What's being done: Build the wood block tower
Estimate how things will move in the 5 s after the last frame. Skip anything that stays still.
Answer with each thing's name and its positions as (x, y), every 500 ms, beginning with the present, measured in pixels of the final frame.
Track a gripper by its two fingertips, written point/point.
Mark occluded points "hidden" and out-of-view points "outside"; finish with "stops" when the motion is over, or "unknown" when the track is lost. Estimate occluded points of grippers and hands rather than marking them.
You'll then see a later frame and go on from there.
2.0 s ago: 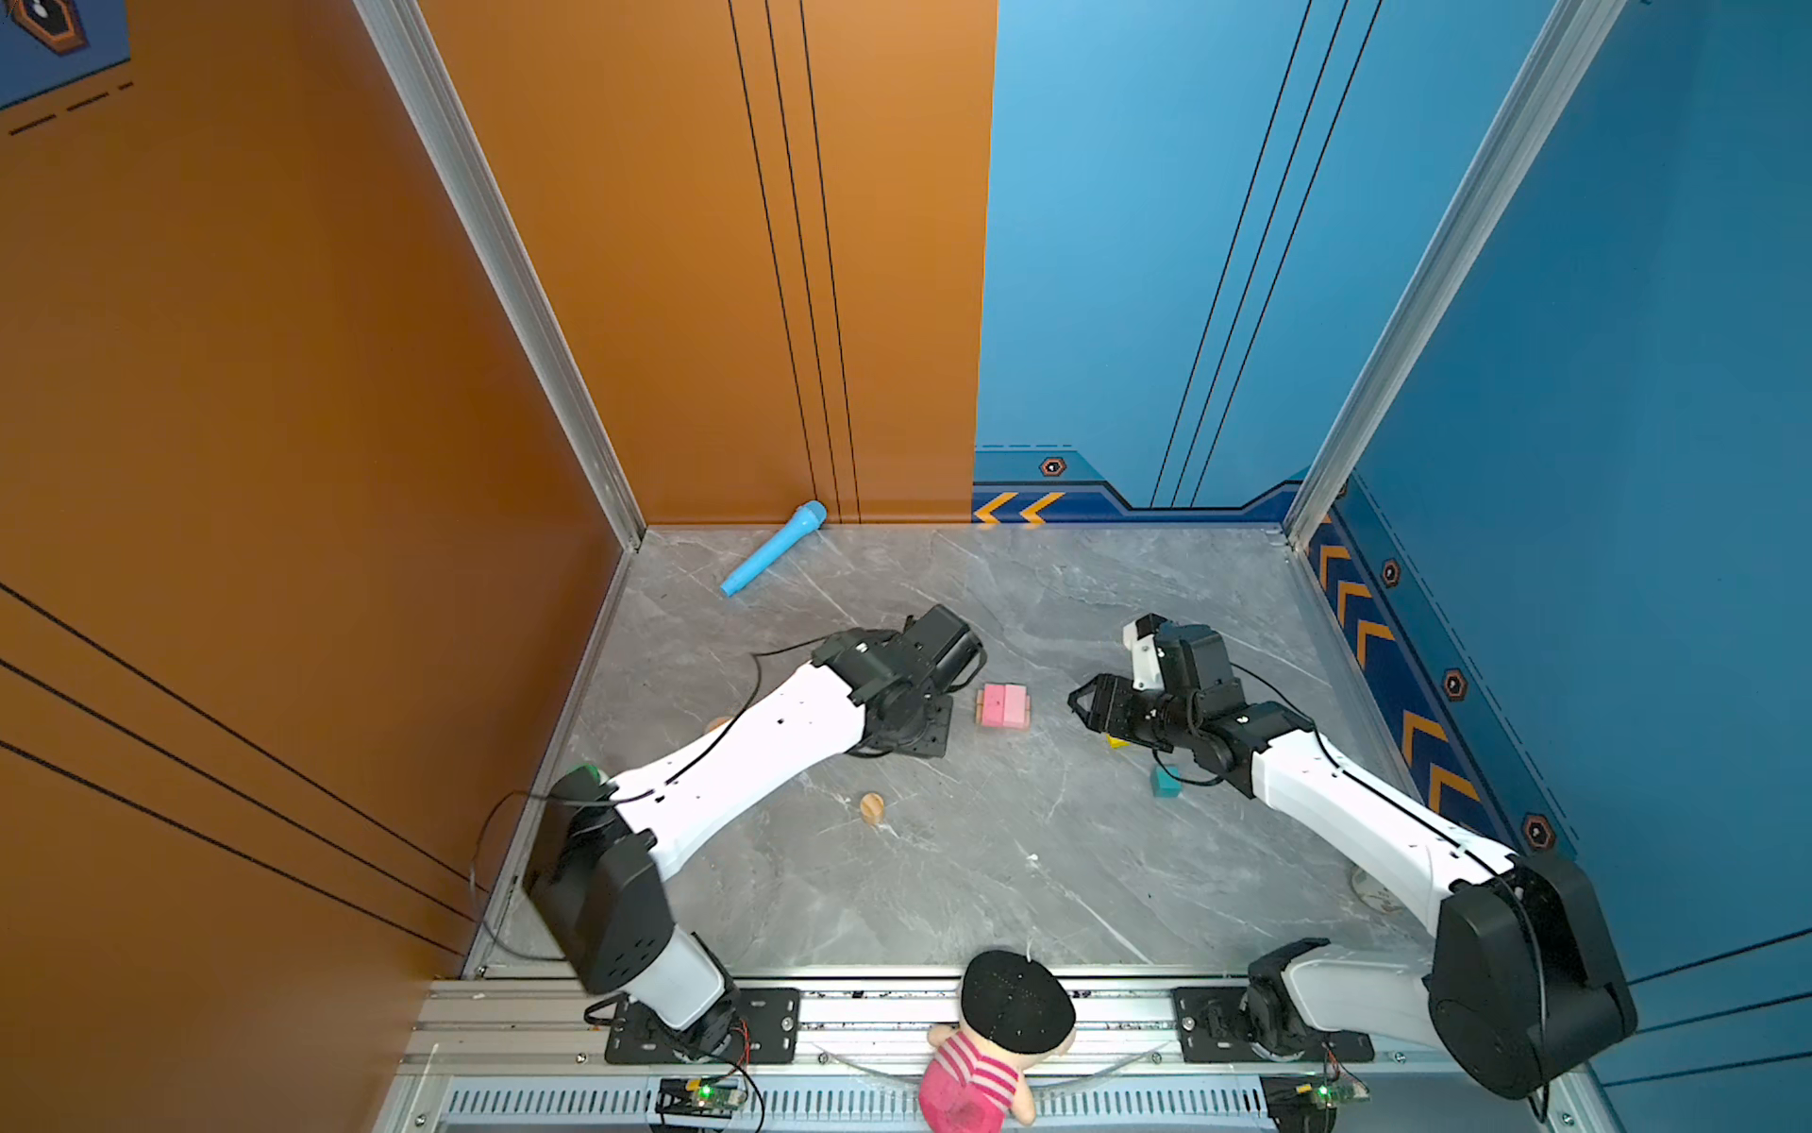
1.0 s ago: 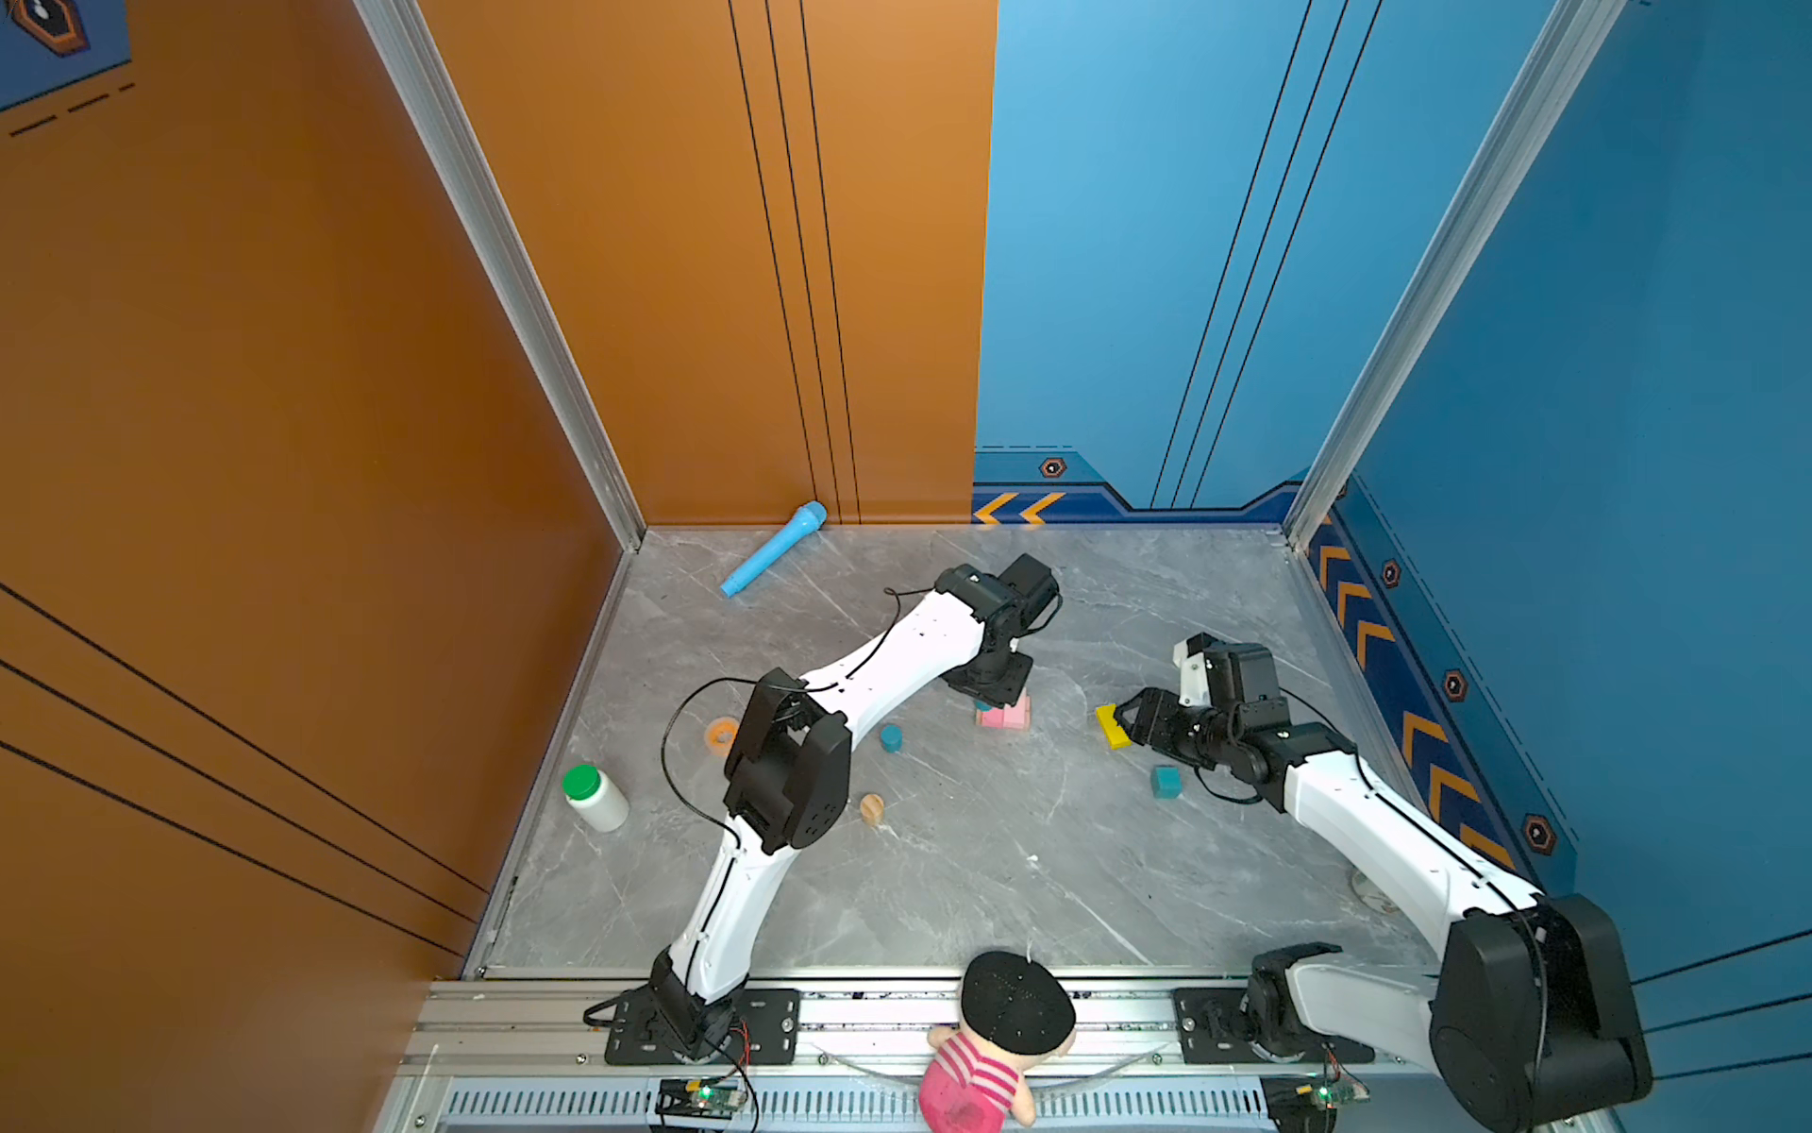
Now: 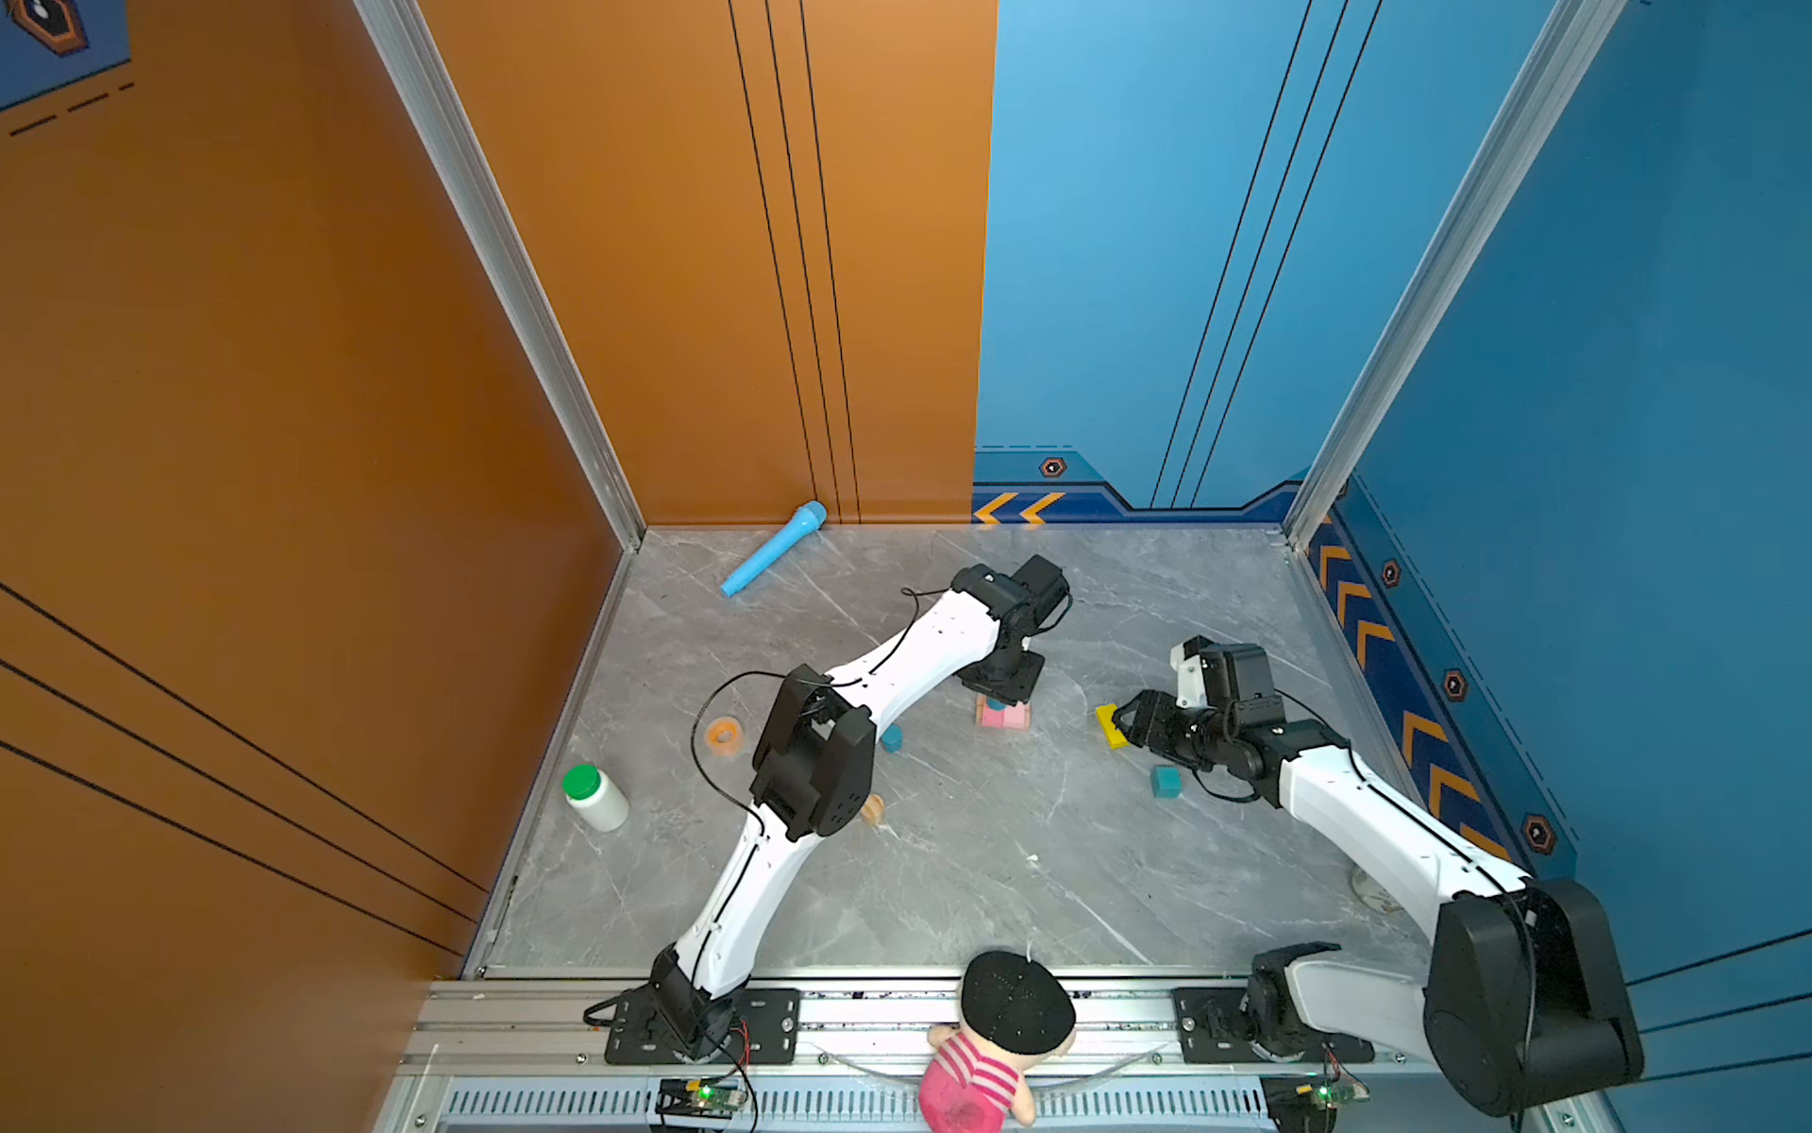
robot's left gripper: (991, 690)/(1009, 697) (989, 692)/(1007, 699) (988, 688)/(1007, 694) (988, 688)/(1006, 694) (988, 690)/(1006, 696) (987, 691)/(1005, 698) (982, 691)/(1010, 701) (977, 689)/(1016, 703) (968, 646)/(1013, 663) (841, 695)/(886, 698) (743, 725)/(792, 711)
robot's right gripper: (1114, 717)/(1145, 731) (1112, 722)/(1141, 735) (1111, 722)/(1141, 736) (1111, 722)/(1141, 736) (1111, 722)/(1141, 736) (1111, 721)/(1141, 735) (1110, 721)/(1141, 735) (1114, 719)/(1146, 734) (1104, 701)/(1152, 714) (991, 744)/(1040, 731) (869, 806)/(916, 776)

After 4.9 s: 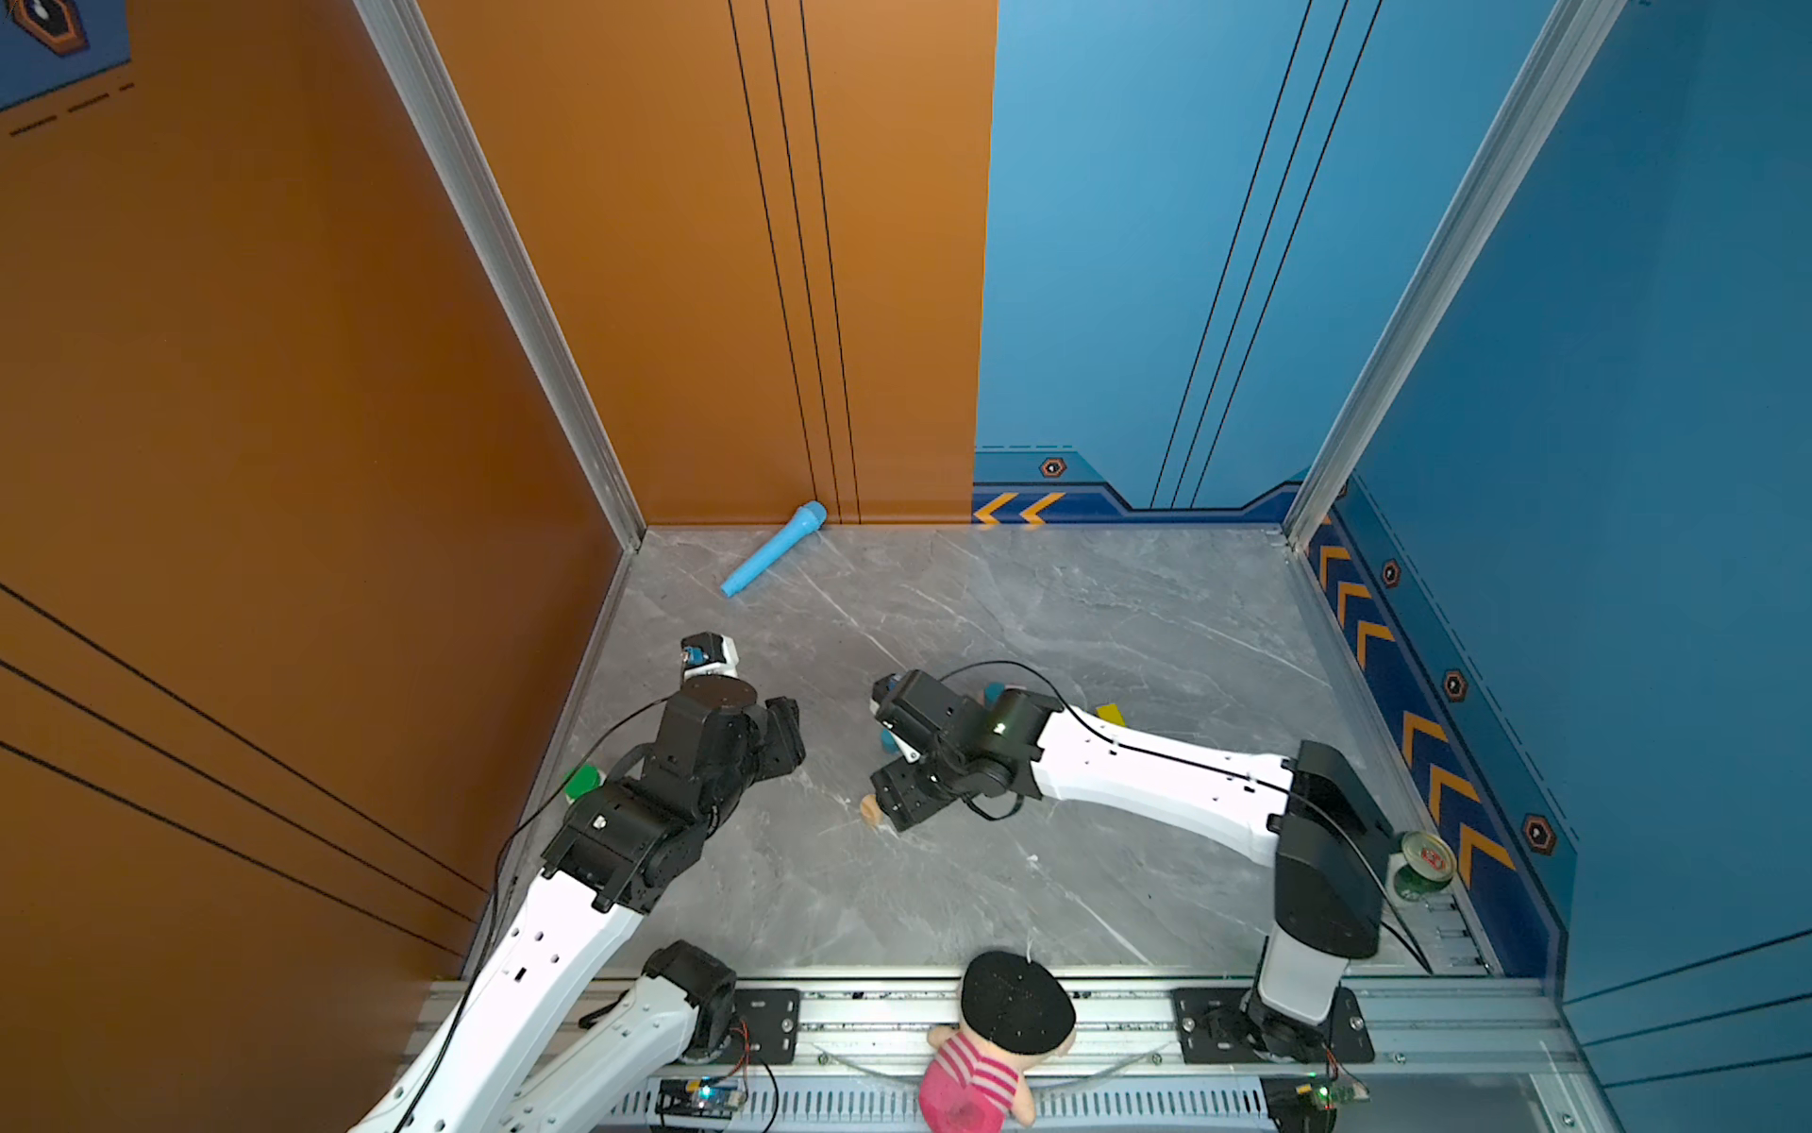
robot's right gripper: (882, 802)/(930, 773) (847, 830)/(892, 797) (855, 809)/(892, 784) (859, 809)/(891, 788) (863, 809)/(882, 797) (866, 807)/(882, 796) (903, 763)/(920, 752) (975, 732)/(993, 724) (1003, 703)/(1021, 696) stops

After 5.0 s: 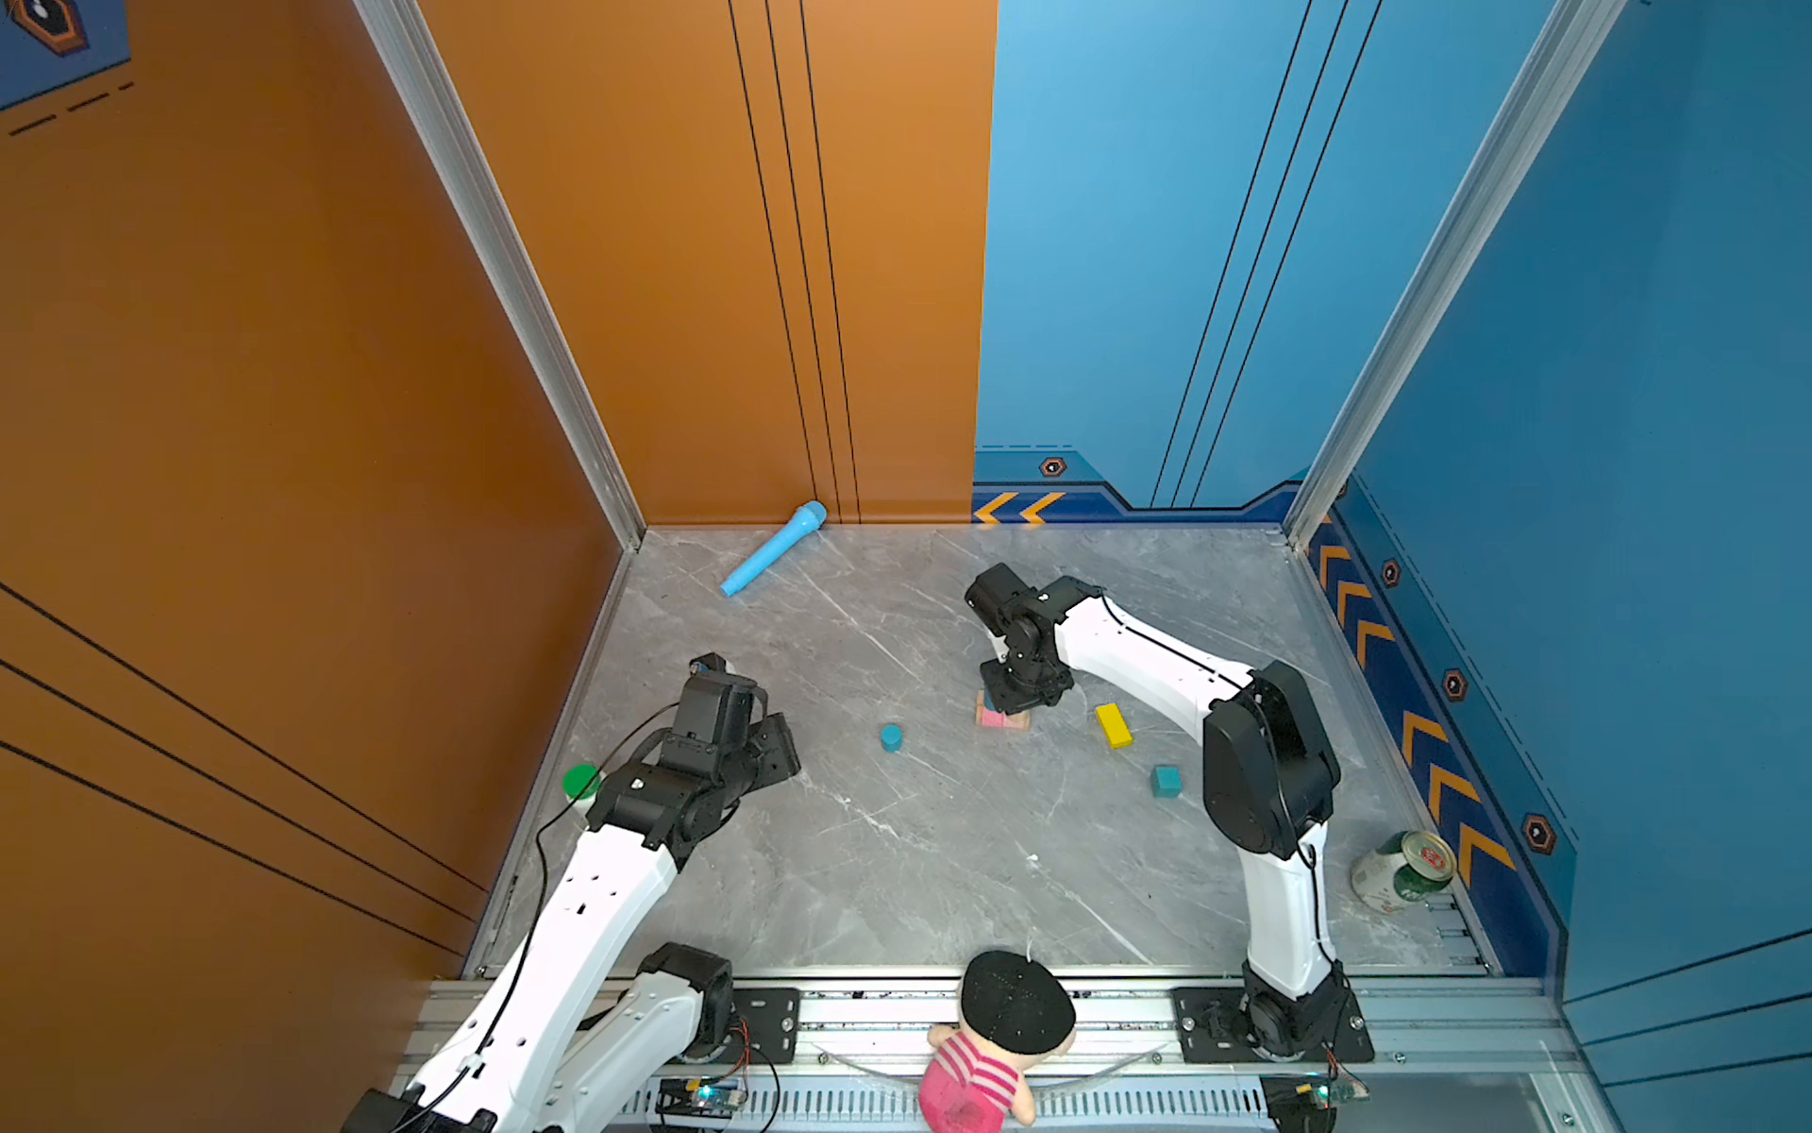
robot's left gripper: (742, 754)/(789, 737) (744, 753)/(791, 736) (744, 753)/(791, 737) (744, 753)/(791, 737) (744, 753)/(791, 737) (745, 753)/(791, 737) (745, 753)/(791, 737) (745, 754)/(792, 737) (747, 754)/(793, 737) (765, 750)/(809, 735) (897, 663)/(904, 662)
robot's right gripper: (1008, 705)/(1025, 699) (1009, 701)/(1026, 696) (1005, 704)/(1022, 698) (999, 706)/(1027, 697) (1003, 703)/(1031, 695) (1003, 704)/(1031, 695) (1002, 702)/(1030, 694) (1003, 707)/(1031, 698) (1002, 709)/(1035, 699) (1000, 695)/(1049, 682) (1047, 711)/(1048, 711)

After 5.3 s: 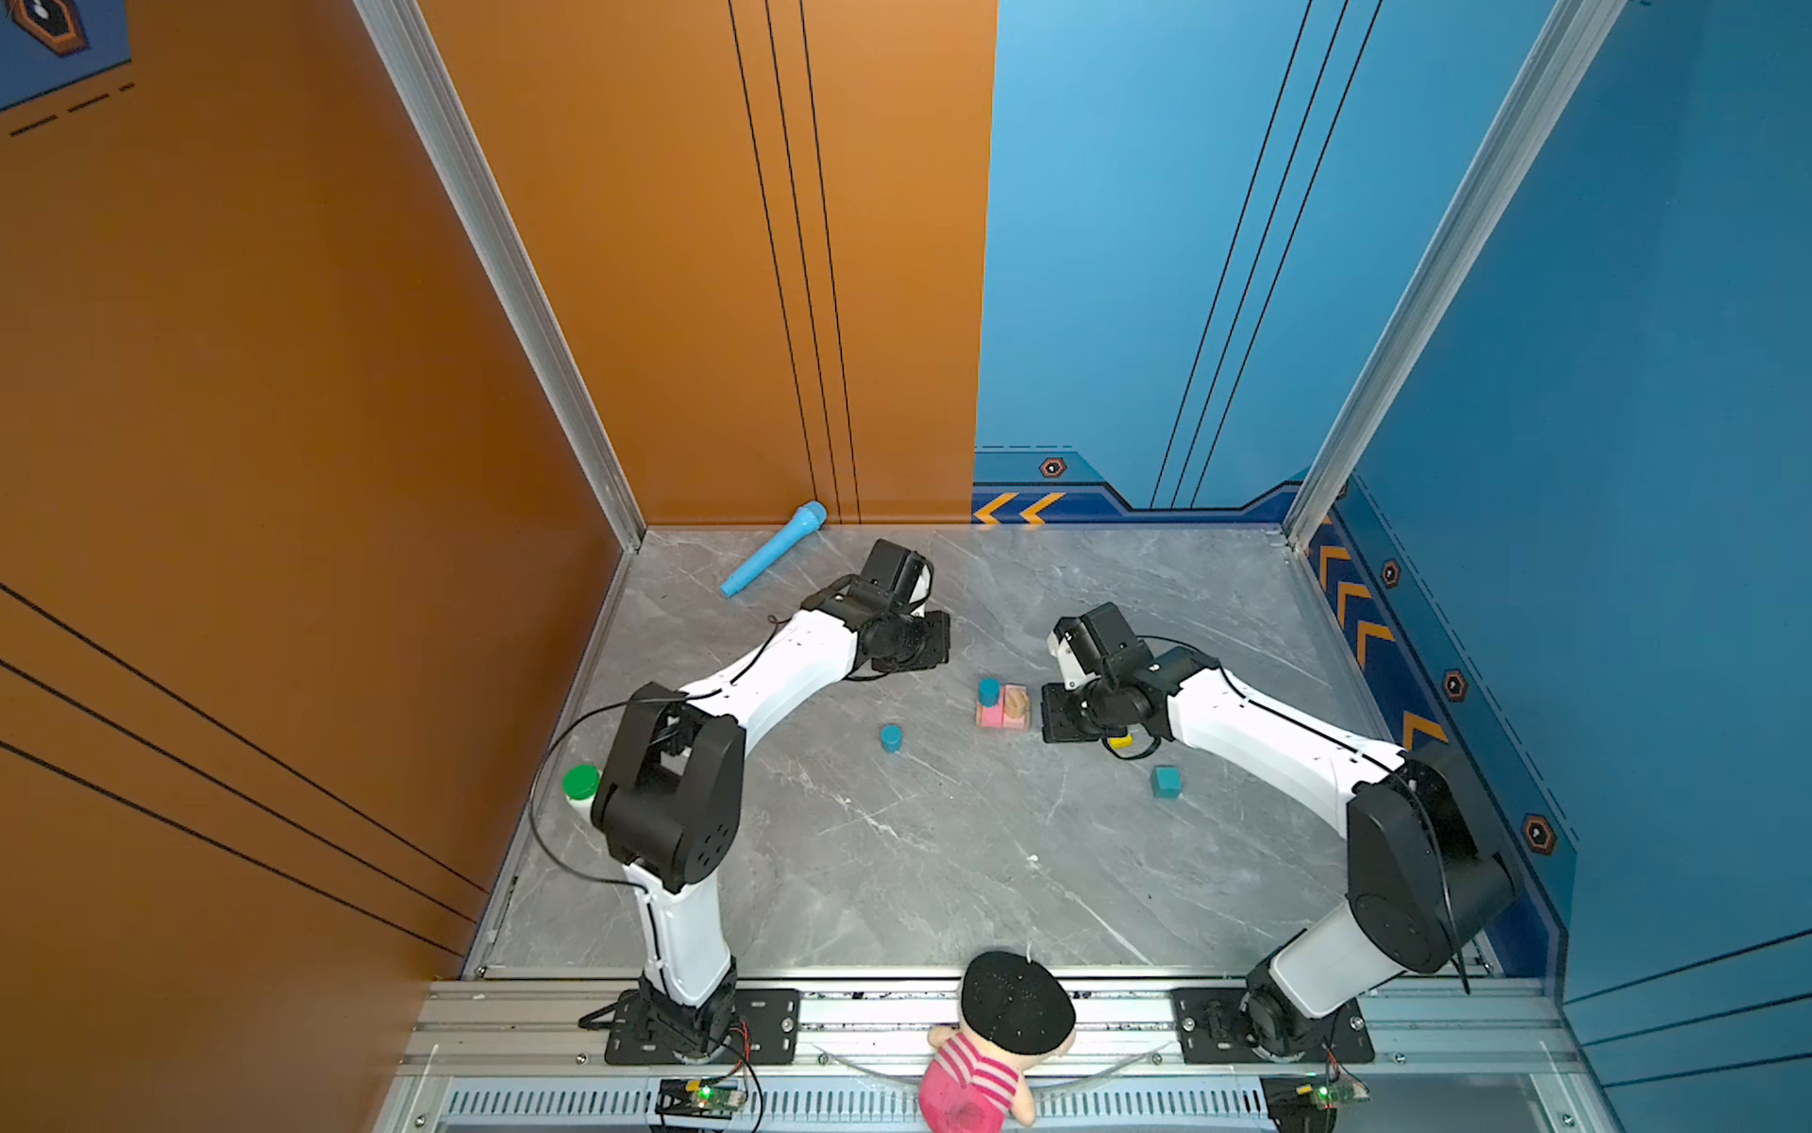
robot's left gripper: (944, 651)/(944, 651) (965, 659)/(965, 659) (974, 675)/(974, 675) (976, 680)/(976, 680) (980, 682)/(980, 682) (983, 685)/(983, 685) (985, 686)/(985, 686) (986, 686)/(986, 686) (986, 687)/(986, 687) (982, 686)/(982, 686) (970, 670)/(970, 670)

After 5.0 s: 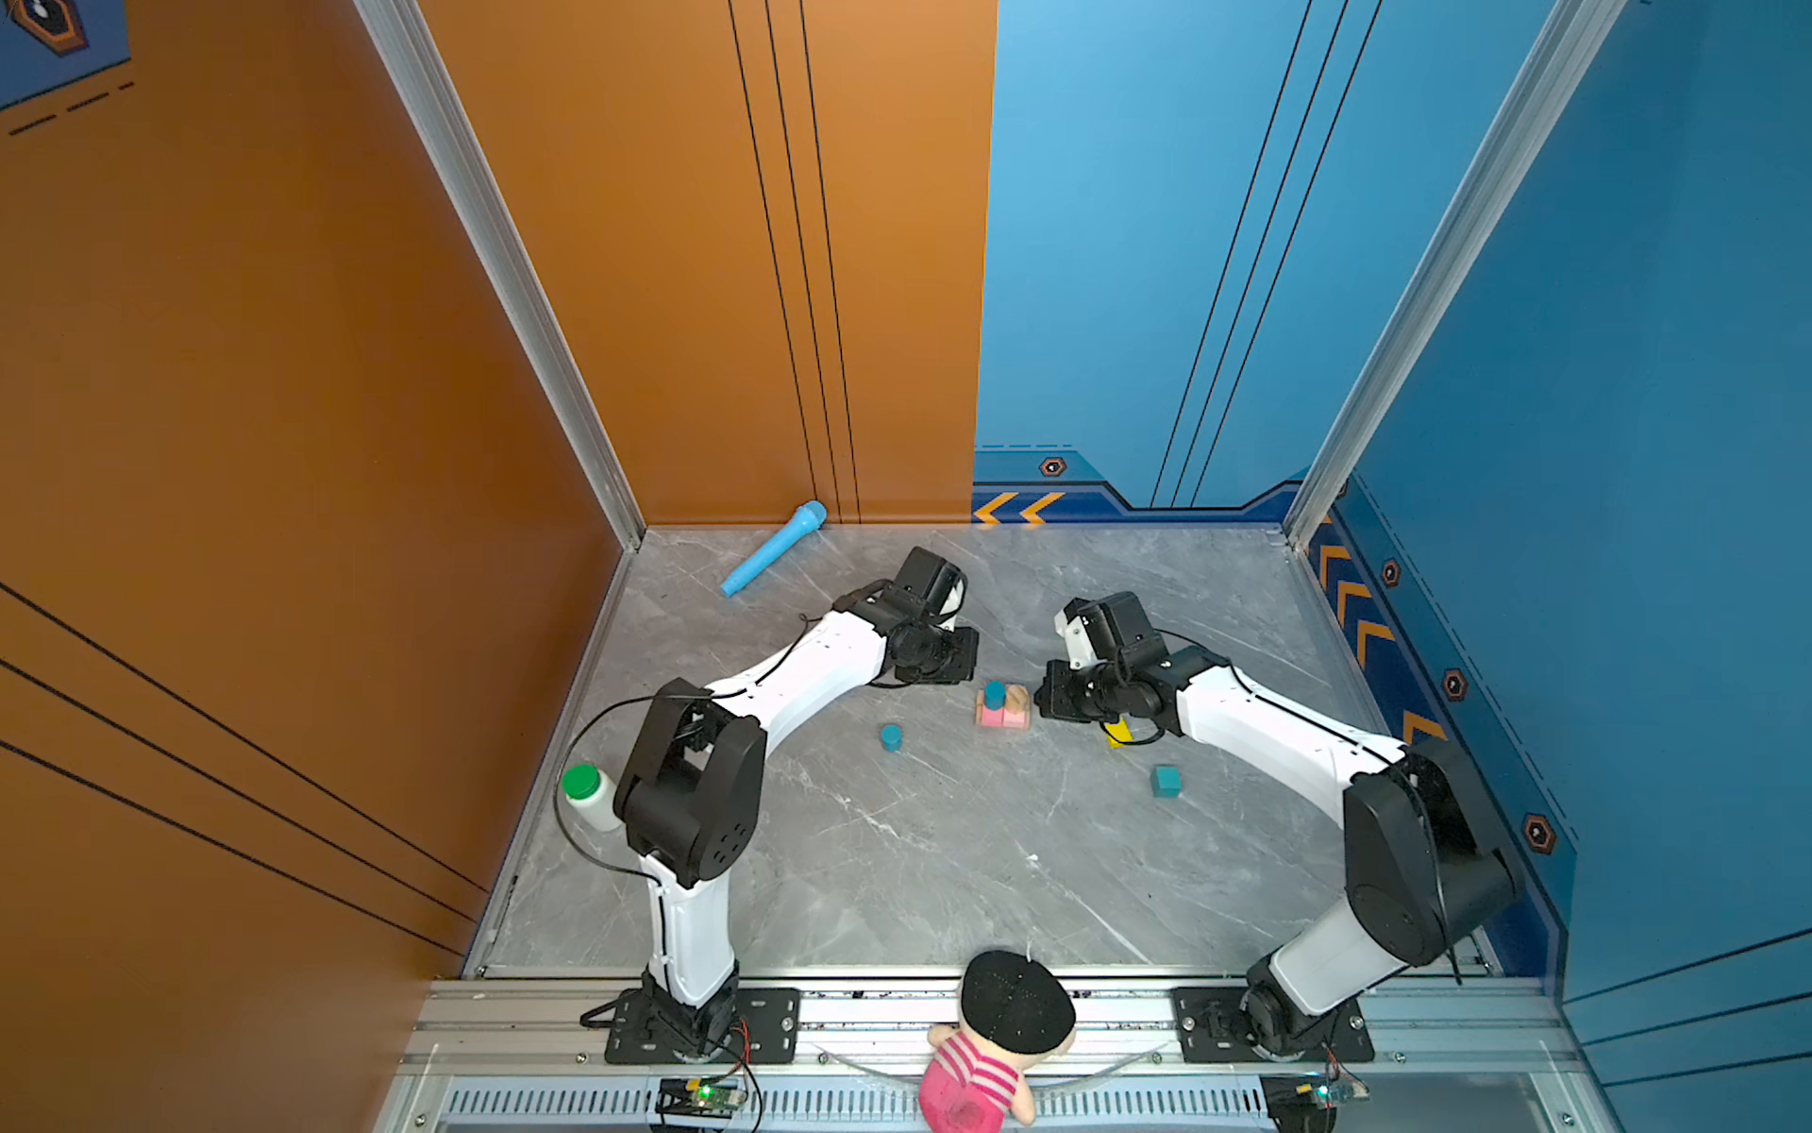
robot's left gripper: (970, 670)/(970, 670) (946, 684)/(946, 684) (981, 703)/(981, 703) (975, 698)/(975, 698) (957, 698)/(957, 698) (939, 695)/(939, 695) (934, 692)/(934, 692) (935, 695)/(935, 695) (934, 694)/(934, 694) (917, 699)/(917, 699) (900, 703)/(900, 703)
robot's right gripper: (1036, 699)/(1036, 699) (1056, 717)/(1056, 717) (1079, 730)/(1079, 730) (1138, 717)/(1138, 717) (1091, 730)/(1115, 739) (1074, 740)/(1101, 750) (1082, 734)/(1100, 740) (1101, 734)/(1120, 741) (1104, 716)/(1133, 724) (1106, 714)/(1157, 724) (1100, 712)/(1151, 729)

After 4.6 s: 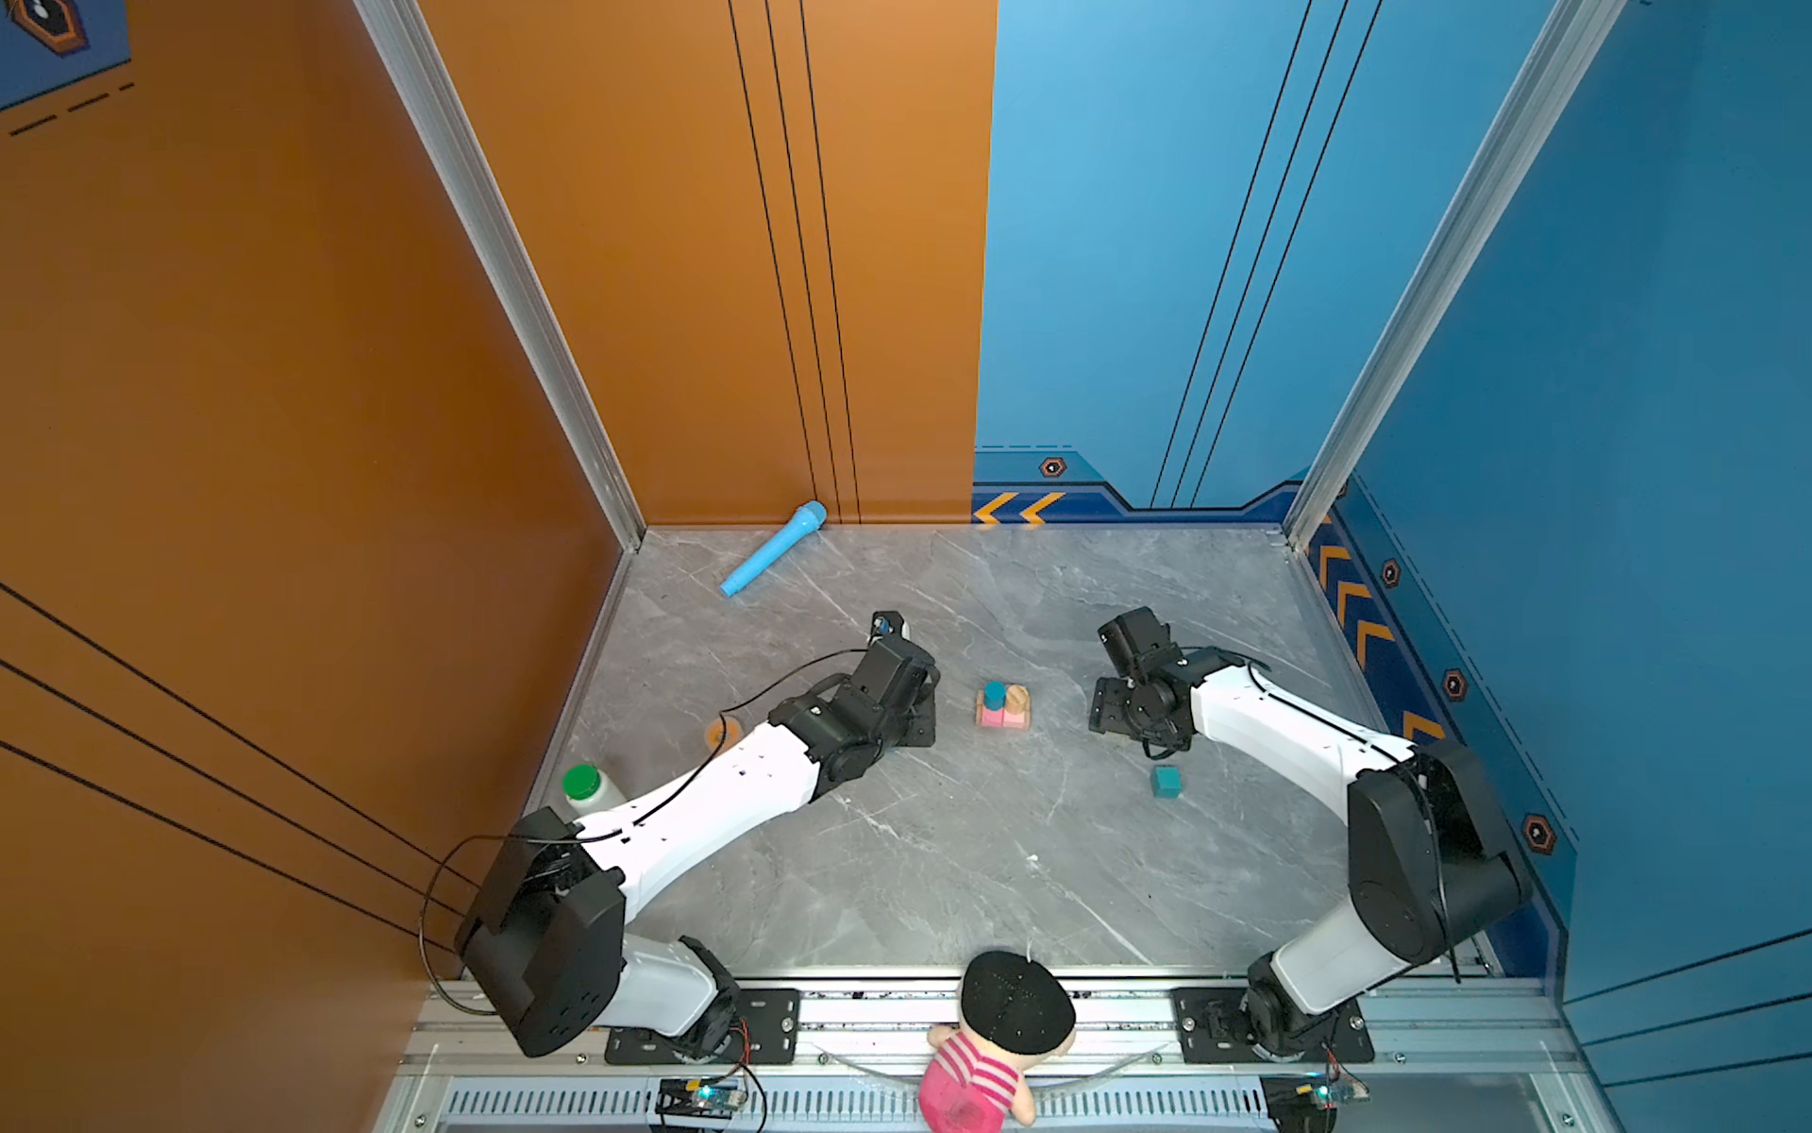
yellow rectangular block: hidden hidden (1113, 725) hidden (1113, 725) (1113, 725) (1090, 697) hidden hidden hidden hidden
robot's left gripper: (912, 701)/(912, 701) (897, 703)/(897, 703) (892, 703)/(892, 703) (892, 703)/(892, 703) (891, 703)/(891, 703) (891, 703)/(891, 703) (889, 702)/(889, 702) (872, 700)/(872, 700) (842, 702)/(845, 701) stops
robot's right gripper: (1103, 716)/(1157, 728) (1097, 710)/(1149, 727) (1093, 713)/(1143, 731) (1097, 713)/(1144, 729) (1098, 714)/(1143, 730) (1099, 715)/(1138, 728) (1090, 705)/(1129, 714) (1036, 682)/(1077, 684) (993, 682)/(1034, 684) stops

